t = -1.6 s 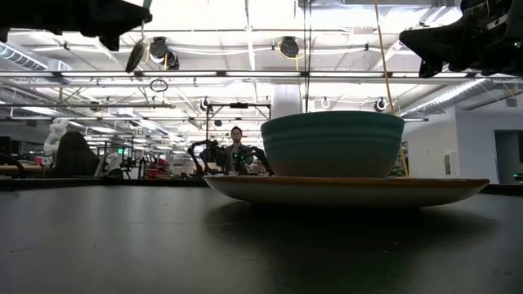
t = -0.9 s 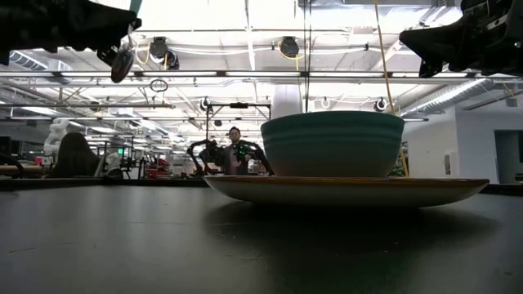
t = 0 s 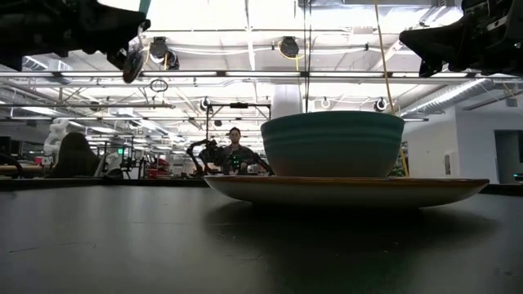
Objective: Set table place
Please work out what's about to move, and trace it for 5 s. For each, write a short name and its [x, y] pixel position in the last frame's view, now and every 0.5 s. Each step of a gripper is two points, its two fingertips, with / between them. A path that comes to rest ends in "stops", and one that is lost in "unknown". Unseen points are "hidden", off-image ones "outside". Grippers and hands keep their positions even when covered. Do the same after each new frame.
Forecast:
spoon with teal handle: [141, 28] [174, 15] [208, 8] [245, 12] [281, 17] [307, 20] [342, 26] [375, 56] [384, 83] [383, 103] [387, 110]
left gripper: [145, 18]/[149, 24] [176, 8]/[179, 12] [209, 1]/[212, 3] [249, 3]/[252, 7] [289, 5]/[292, 10] [315, 8]/[318, 15] [350, 15]/[351, 23] [382, 52]/[381, 60] [389, 85]/[387, 92] [388, 110]/[384, 115] [386, 118]/[383, 122]

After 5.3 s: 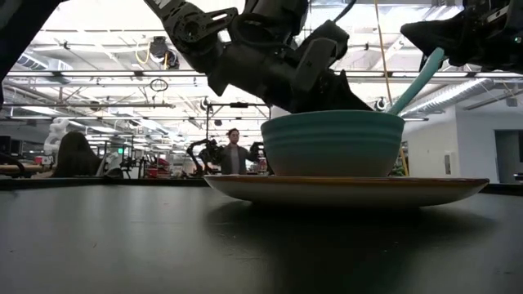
left gripper: [385, 120]/[382, 124] [384, 125]/[381, 129] [382, 127]/[379, 131] [382, 127]/[379, 131] [387, 125]/[374, 131] [389, 124]/[371, 131] [381, 122]/[364, 128] [354, 94]/[341, 100] [322, 60]/[315, 65] [276, 29]/[273, 33] [221, 7]/[220, 8]

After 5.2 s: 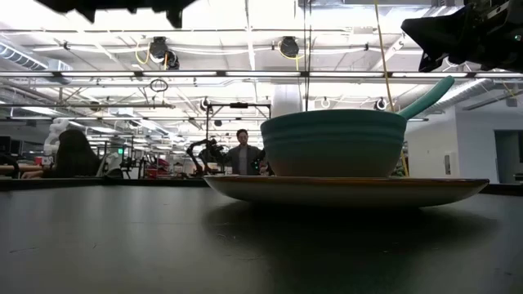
left gripper: [199, 0]/[199, 0] [171, 2]/[172, 5] [157, 31]/[158, 35] [137, 23]/[139, 27] [126, 32]/[128, 36] [121, 46]/[123, 50] [122, 58]/[123, 62] [123, 60]/[123, 65] [123, 60]/[123, 65] [123, 65]/[124, 69] [125, 66]/[126, 70]
right gripper: [404, 22]/[402, 27] [404, 23]/[401, 28] [403, 25]/[400, 29] [400, 29]/[398, 33] [400, 27]/[399, 32] [400, 30]/[398, 34] stops

